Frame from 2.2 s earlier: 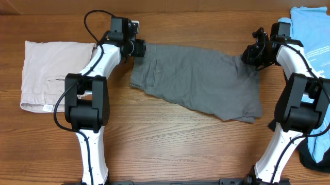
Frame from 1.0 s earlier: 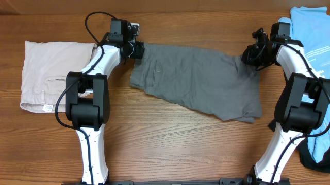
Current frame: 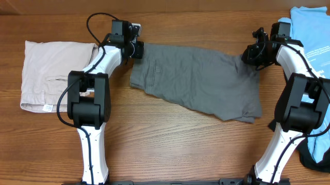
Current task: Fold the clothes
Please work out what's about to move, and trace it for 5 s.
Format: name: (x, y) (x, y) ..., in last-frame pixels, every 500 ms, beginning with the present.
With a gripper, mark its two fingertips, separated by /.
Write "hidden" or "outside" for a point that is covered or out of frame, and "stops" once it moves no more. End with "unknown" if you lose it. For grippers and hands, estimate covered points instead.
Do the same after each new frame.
grey shorts: (200, 80) (197, 79) (196, 80) (196, 80) (195, 71) (191, 57) (189, 60) (185, 73) (184, 81) (184, 87) (184, 87)
robot's left gripper: (140, 49)/(140, 49) (137, 36)/(137, 36) (135, 66)/(135, 66) (141, 87)/(141, 87) (142, 87)/(142, 87) (136, 72)/(136, 72) (123, 53)/(123, 53) (119, 89)/(119, 89) (115, 112)/(120, 112) (114, 100)/(128, 98) (117, 105)/(131, 103)
robot's right gripper: (242, 58)/(242, 58) (245, 54)/(245, 54) (240, 84)/(240, 84) (236, 115)/(236, 115) (236, 96)/(236, 96) (235, 76)/(235, 76) (252, 66)/(252, 66) (247, 105)/(247, 105) (235, 123)/(252, 132) (242, 115)/(250, 119) (235, 121)/(246, 127)

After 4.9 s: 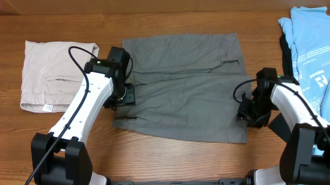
robot's left gripper: (117, 105)/(131, 103) (117, 105)/(132, 103) (117, 105)/(132, 103) (117, 105)/(132, 102) (117, 105)/(132, 102) (125, 87)/(134, 85) (139, 76)/(139, 76) (143, 87)/(143, 87) (138, 93)/(138, 93) (136, 65)/(136, 65) (135, 70)/(135, 70)
robot's right gripper: (236, 121)/(246, 126) (235, 124)/(245, 129) (241, 131)/(241, 132) (238, 142)/(238, 142) (241, 146)/(243, 148) (238, 118)/(249, 125) (243, 81)/(243, 81) (236, 93)/(236, 93) (242, 96)/(242, 96) (248, 76)/(248, 76) (241, 65)/(242, 65)

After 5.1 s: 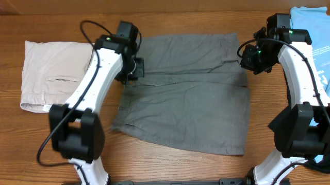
robot's left gripper: (135, 79)/(136, 79) (138, 85)/(138, 85) (135, 80)/(135, 80) (134, 65)/(135, 65) (128, 59)/(130, 59) (114, 56)/(115, 55) (120, 44)/(120, 44) (126, 51)/(127, 51) (127, 46)/(127, 46) (130, 43)/(130, 43) (131, 44)/(131, 44)
robot's right gripper: (241, 66)/(242, 66) (240, 66)/(243, 68) (240, 69)/(240, 69) (231, 82)/(231, 82) (230, 79)/(230, 79) (231, 68)/(231, 68) (236, 45)/(237, 45) (233, 65)/(233, 65) (237, 71)/(237, 71) (234, 61)/(248, 66) (233, 73)/(249, 79)

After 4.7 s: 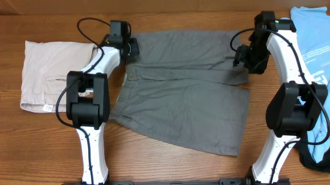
grey shorts: (183, 90) (183, 90) (171, 80) stops
robot's left gripper: (133, 47)/(133, 47) (129, 43)/(129, 43) (113, 42)/(113, 42) (95, 28)/(106, 23) (96, 72)/(115, 67) (118, 89)/(135, 86) (114, 95)/(130, 92) (110, 100)/(125, 96) (103, 104)/(118, 98) (103, 120)/(121, 111) (108, 126)/(122, 113)
robot's right gripper: (233, 67)/(248, 72) (233, 73)/(249, 79) (232, 72)/(249, 78) (238, 71)/(256, 78) (241, 109)/(256, 117) (224, 136)/(238, 146) (220, 132)/(232, 143) (218, 131)/(229, 141) (220, 133)/(226, 139) (223, 136)/(223, 136) (223, 136)/(223, 136)

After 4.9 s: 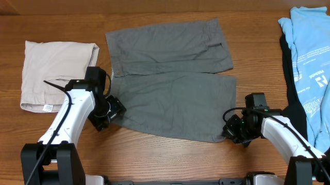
grey shorts: (171, 80) (171, 80) (171, 80) (171, 80) (171, 81) (171, 82) (170, 80) (170, 76) (169, 72) stops
robot's left gripper: (108, 126)/(122, 114) (109, 131)/(120, 118) (113, 126)/(120, 118) (109, 128)/(118, 117) (113, 124)/(113, 124) (114, 130)/(114, 130) (117, 128)/(117, 127) (113, 138)/(113, 138) (107, 99)/(107, 99) (103, 86)/(104, 86) (102, 79)/(102, 79)
robot's right gripper: (223, 136)/(223, 136) (223, 136)/(223, 136) (223, 136)/(223, 136) (223, 136)/(223, 136) (223, 135)/(223, 135) (228, 133)/(228, 133) (238, 125)/(238, 125) (245, 108)/(245, 108) (238, 66)/(238, 66) (232, 44)/(232, 44) (214, 38)/(214, 38)

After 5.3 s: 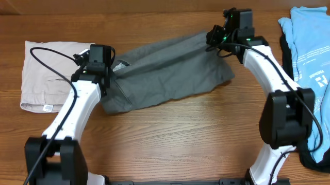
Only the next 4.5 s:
robot's left gripper: (97, 78)/(98, 78) (100, 69)/(103, 67) (94, 66)/(107, 60) (94, 60)/(108, 54) (81, 80)/(91, 68) (88, 83)/(100, 71) (89, 83)/(101, 71) (88, 83)/(100, 71) (90, 83)/(103, 71) (90, 83)/(105, 71)
robot's right gripper: (208, 36)/(208, 36) (204, 34)/(204, 34) (202, 25)/(210, 28) (203, 39)/(214, 40) (189, 43)/(201, 38) (168, 50)/(180, 39) (170, 61)/(182, 44) (179, 61)/(188, 40) (175, 48)/(184, 25) (175, 62)/(179, 42)

